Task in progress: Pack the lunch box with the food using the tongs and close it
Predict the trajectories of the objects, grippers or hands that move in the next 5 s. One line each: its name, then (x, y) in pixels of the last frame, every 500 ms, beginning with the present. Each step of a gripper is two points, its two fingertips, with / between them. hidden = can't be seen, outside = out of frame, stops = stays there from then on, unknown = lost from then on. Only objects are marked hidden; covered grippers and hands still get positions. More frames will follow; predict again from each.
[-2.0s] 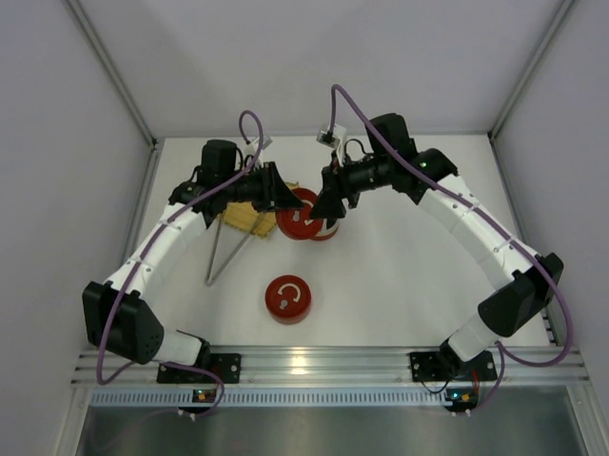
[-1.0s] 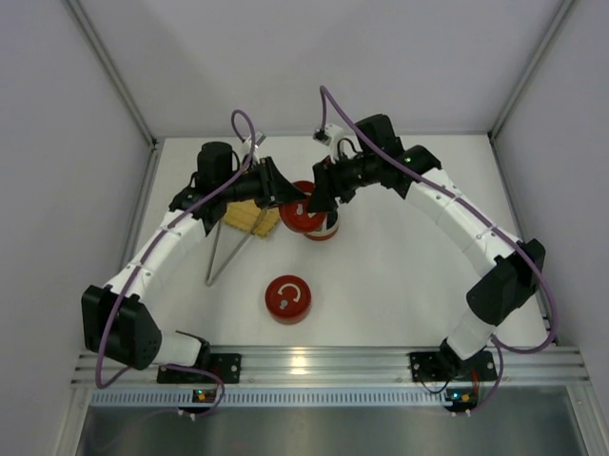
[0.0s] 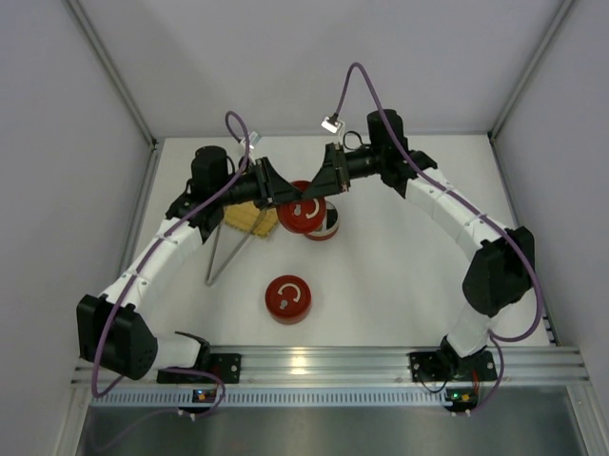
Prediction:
round red lid: (301, 207) (300, 204) (299, 205) (298, 204) (302, 198) (313, 201) (323, 214) (322, 213) (323, 212) (319, 214) (322, 218)
robot's left gripper: (303, 196)/(305, 194) (300, 194)/(303, 192) (300, 194)/(303, 192) (300, 194)/(302, 191) (298, 193)/(301, 190) (227, 162)/(239, 146) (224, 194)/(237, 177) (225, 200)/(237, 182) stops
robot's right gripper: (301, 197)/(302, 196) (306, 206)/(308, 204) (304, 193)/(305, 192) (304, 198)/(306, 196) (305, 201)/(306, 201) (321, 172)/(322, 172) (326, 215)/(326, 215) stops

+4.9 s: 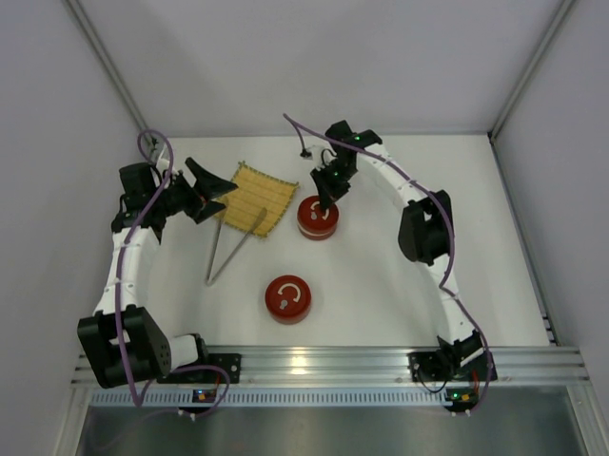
round red lid: (318, 215) (332, 228) (349, 250) (347, 244) (348, 247) (348, 248) (349, 255) (345, 258) (339, 263) stops
round red lunch box: (318, 219) (331, 234) (348, 256) (346, 253) (347, 253) (347, 254) (348, 260) (345, 263) (339, 267) (338, 270) (337, 272)
robot's left gripper: (225, 204)/(236, 185) (224, 204)/(236, 185) (225, 205)/(236, 186) (225, 205)/(236, 187) (225, 205)/(236, 187) (225, 205)/(236, 188) (223, 209)/(237, 193) (271, 226)/(281, 233) (301, 263)/(308, 272) (310, 269)/(319, 284) (315, 263)/(324, 277)
robot's right gripper: (322, 211)/(323, 210) (337, 224)/(337, 223) (353, 246)/(353, 245) (350, 240)/(351, 239) (352, 242)/(353, 241) (352, 243)/(353, 242) (353, 249)/(354, 248) (348, 253)/(348, 253) (343, 257)/(344, 256) (340, 260)/(341, 260) (339, 262)/(340, 261)

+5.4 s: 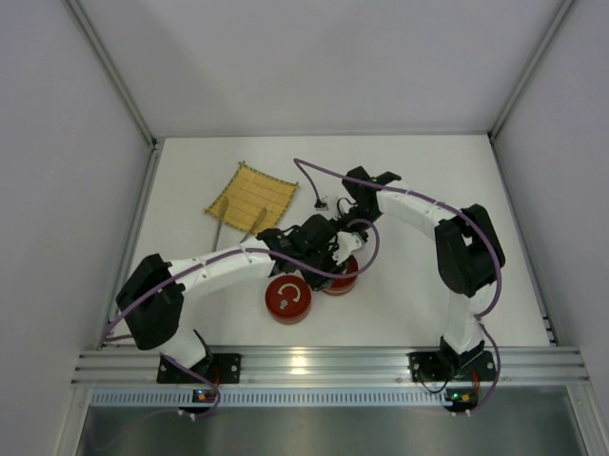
round red lid: (337, 270) (337, 275) (335, 285) (334, 289) (338, 285) (343, 277) (339, 274) (339, 274) (340, 275) (348, 269) (349, 267)
round red lunch box: (336, 275) (337, 279) (335, 290) (334, 294) (338, 289) (343, 281) (339, 278) (339, 279) (340, 279) (348, 273) (349, 272)
robot's left gripper: (323, 276)/(329, 286) (325, 280)/(332, 292) (296, 201)/(319, 227) (259, 199)/(286, 214) (260, 205)/(286, 219) (260, 211)/(286, 224) (263, 217)/(287, 231) (266, 220)/(289, 234) (267, 221)/(289, 235) stops
robot's right gripper: (339, 264)/(340, 263) (338, 267)/(339, 267) (340, 282)/(340, 282) (336, 285)/(337, 285) (337, 283)/(341, 281) (337, 281)/(346, 271) (332, 279)/(343, 267) (337, 271)/(342, 269) (345, 268)/(349, 270) (352, 253)/(358, 253) (357, 244)/(363, 243)

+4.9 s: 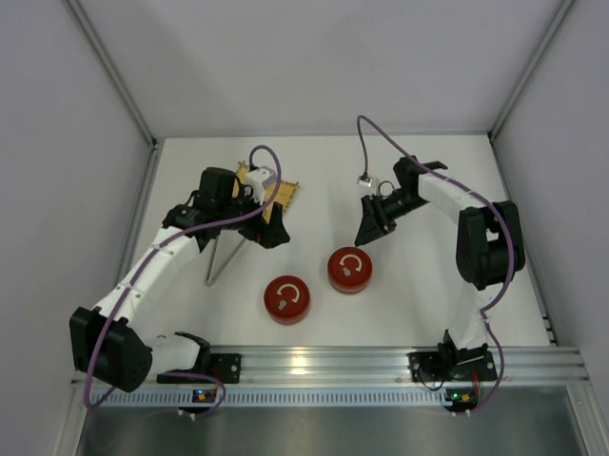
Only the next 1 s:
round red lid: (349, 267) (347, 270) (341, 288)
round red lunch box: (349, 272) (347, 274) (341, 293)
robot's left gripper: (267, 224)/(289, 238) (262, 244)/(277, 256) (258, 266)/(268, 278)
robot's right gripper: (356, 245)/(362, 243) (358, 250)/(366, 247) (349, 281)/(353, 279)

